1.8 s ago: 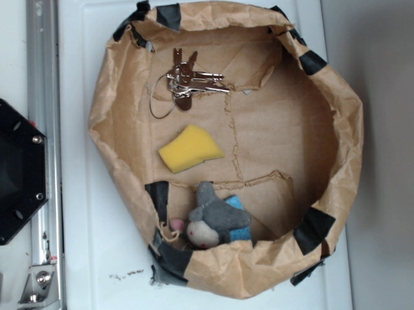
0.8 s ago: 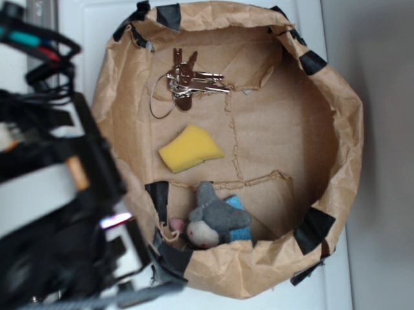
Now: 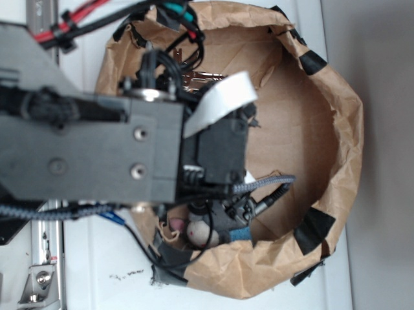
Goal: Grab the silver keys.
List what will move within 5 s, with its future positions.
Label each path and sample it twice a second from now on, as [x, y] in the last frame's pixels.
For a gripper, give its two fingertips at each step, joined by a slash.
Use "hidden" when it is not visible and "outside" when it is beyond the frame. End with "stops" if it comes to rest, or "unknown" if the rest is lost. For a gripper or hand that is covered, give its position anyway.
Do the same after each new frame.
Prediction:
gray plush mouse: [212, 219] [212, 219] [212, 219] [212, 219] [212, 219] [210, 218] [200, 213] [196, 211] stops
black robot gripper: [250, 180]/[246, 116] [259, 178]/[255, 115] [241, 160]/[234, 100] [189, 138]/[179, 80] [193, 132]/[184, 73] [193, 137]/[185, 77] [196, 158]/[191, 97] [198, 159]/[192, 95] [220, 148]/[215, 83] [211, 131]/[205, 68] [208, 121]/[203, 61]

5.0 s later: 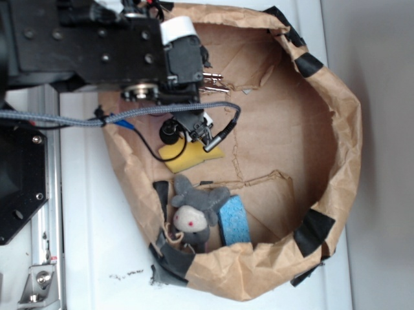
silver keys on a ring: [188, 81] [188, 81] [190, 82] [193, 83] [195, 83] [198, 84] [192, 85] [157, 94] hidden hidden hidden
yellow sponge: [190, 149] [189, 150] [188, 151] [187, 152] [187, 152] [186, 150] [187, 150] [187, 150] hidden hidden [204, 141]
black robot gripper: [208, 121]/[203, 61] [203, 120]/[198, 63] [201, 118]/[200, 63] [201, 116]/[203, 64] [200, 107]/[201, 70] [196, 93]/[197, 80] [185, 94]/[185, 81] [152, 103]/[150, 89] [213, 182]/[212, 167] [239, 174]/[238, 157] [223, 97]/[220, 79]

